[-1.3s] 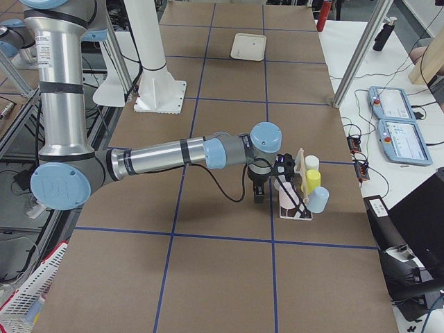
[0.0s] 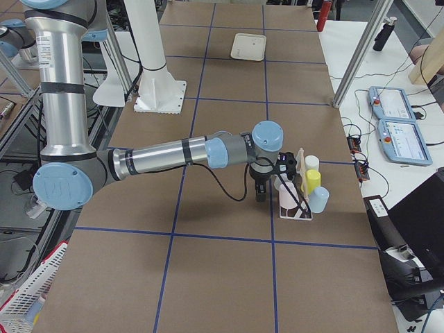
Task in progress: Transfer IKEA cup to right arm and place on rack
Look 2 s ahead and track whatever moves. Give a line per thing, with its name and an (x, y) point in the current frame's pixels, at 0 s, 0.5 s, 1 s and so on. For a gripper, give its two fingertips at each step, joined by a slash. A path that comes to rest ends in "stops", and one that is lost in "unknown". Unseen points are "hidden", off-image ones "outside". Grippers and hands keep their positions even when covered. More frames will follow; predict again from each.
robot's right gripper: (257, 176)/(259, 198) (256, 177)/(257, 199) (250, 184)/(250, 206) (243, 191)/(241, 213) (240, 197)/(239, 219)

